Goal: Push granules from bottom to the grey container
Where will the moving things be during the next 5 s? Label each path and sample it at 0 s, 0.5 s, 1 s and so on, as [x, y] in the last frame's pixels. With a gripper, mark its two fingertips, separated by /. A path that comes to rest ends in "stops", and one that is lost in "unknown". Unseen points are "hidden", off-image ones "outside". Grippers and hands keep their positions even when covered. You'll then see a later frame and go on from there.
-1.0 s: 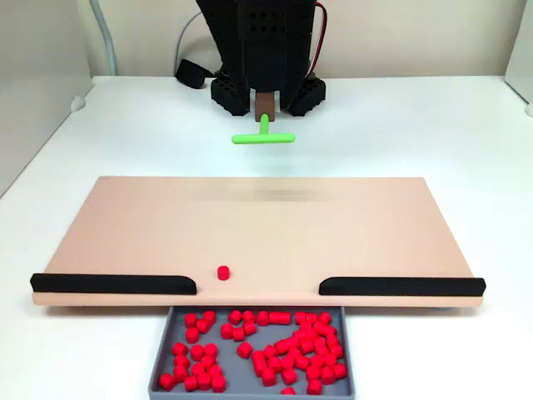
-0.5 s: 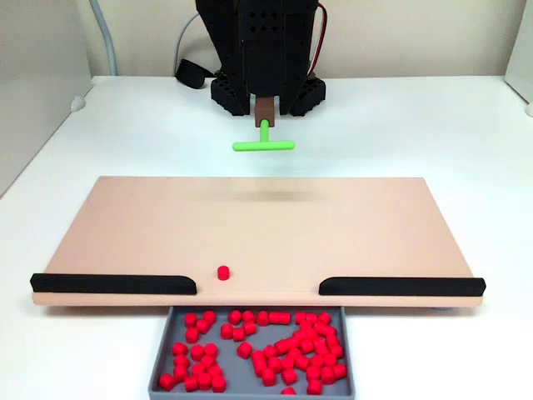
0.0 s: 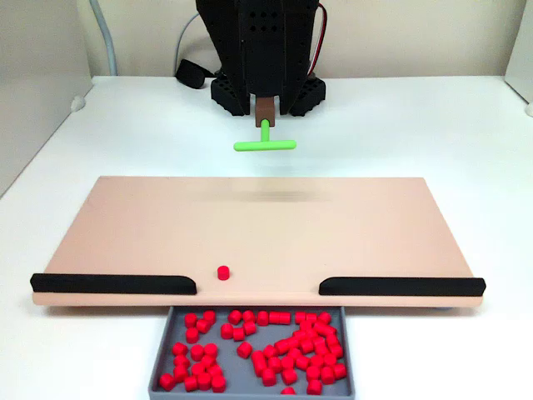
green T-shaped pusher with brown handle: [265, 127] [264, 132] [264, 132] [262, 135] [253, 156] [244, 192] [240, 208] [244, 217] [245, 223] [242, 235] [245, 244]
red cylindrical granule: [223, 273] [223, 273] [223, 273] [223, 273] [223, 273] [223, 273] [223, 273] [223, 273] [223, 273] [222, 278] [217, 298]
black robot gripper: [249, 112]/[281, 112] [247, 117]/[279, 117] [247, 117]/[279, 117] [246, 120]/[277, 120] [238, 141]/[269, 141] [231, 175]/[262, 176] [227, 190]/[259, 191] [230, 198]/[261, 198] [229, 203]/[261, 203] [226, 214]/[260, 214] [229, 223]/[263, 223]

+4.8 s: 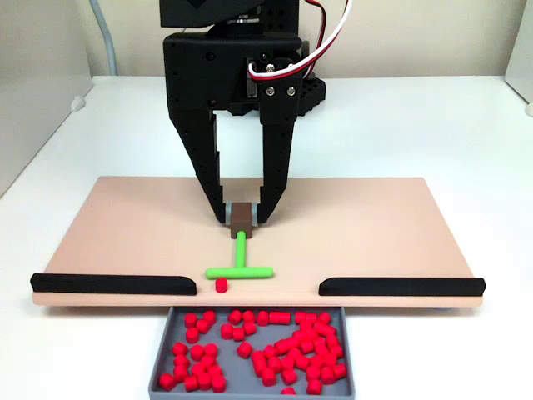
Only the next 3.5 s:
green T-shaped pusher with brown handle: [241, 243] [252, 246] [268, 209] [279, 138] [274, 118] stops
red cylindrical granule: [221, 285] [212, 318] [207, 338] stops
black robot gripper: [225, 222]/[258, 222] [235, 224]/[270, 224] [250, 188]/[285, 188] [261, 122]/[294, 121] [256, 104]/[288, 104] stops

